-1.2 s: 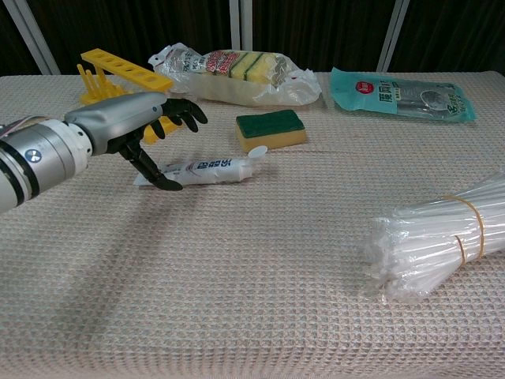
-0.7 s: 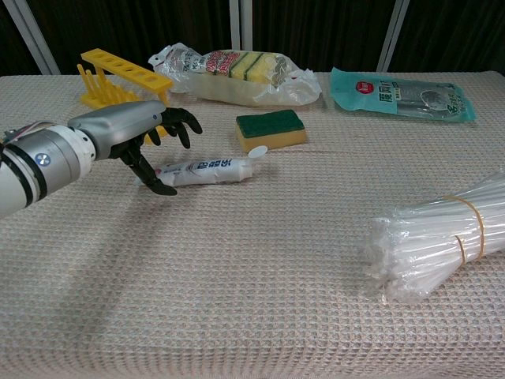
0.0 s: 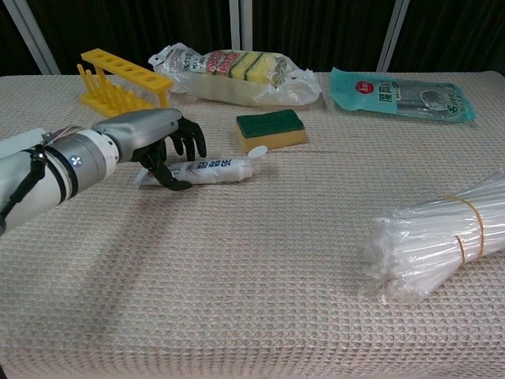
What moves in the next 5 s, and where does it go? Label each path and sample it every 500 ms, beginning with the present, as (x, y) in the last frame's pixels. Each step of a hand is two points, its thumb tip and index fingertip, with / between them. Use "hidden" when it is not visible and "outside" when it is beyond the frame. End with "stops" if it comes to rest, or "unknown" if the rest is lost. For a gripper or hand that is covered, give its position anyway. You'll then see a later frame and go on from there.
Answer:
white toothpaste tube: (197, 172) (195, 174) (203, 164) (250, 121) (305, 76) (302, 66) (295, 45) (289, 38) (282, 40) (273, 41) (258, 45)
left robot hand: (189, 186)/(204, 156) (193, 188)/(200, 161) (205, 175)/(208, 150) (252, 135)/(251, 105) (308, 94)/(304, 57) (306, 83)/(301, 46) (299, 62)/(287, 26) (292, 54)/(281, 19) (289, 53)/(277, 17) (286, 49)/(271, 15) (286, 45)/(265, 11)

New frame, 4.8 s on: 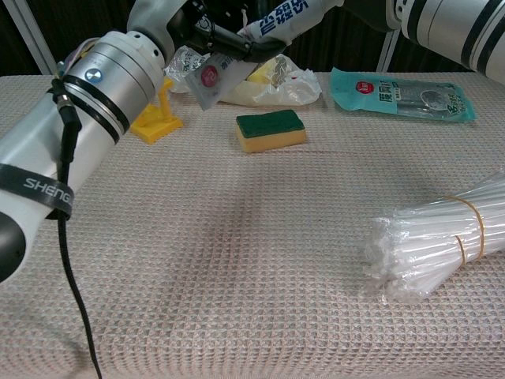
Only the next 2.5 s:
white toothpaste tube: (265, 41) (247, 50) (231, 66) (220, 117) (249, 161) (248, 163)
left robot hand: (285, 44)/(266, 13) (289, 46)/(264, 9) (252, 73)/(228, 33) (202, 95)/(187, 40) (181, 88)/(172, 8) outside

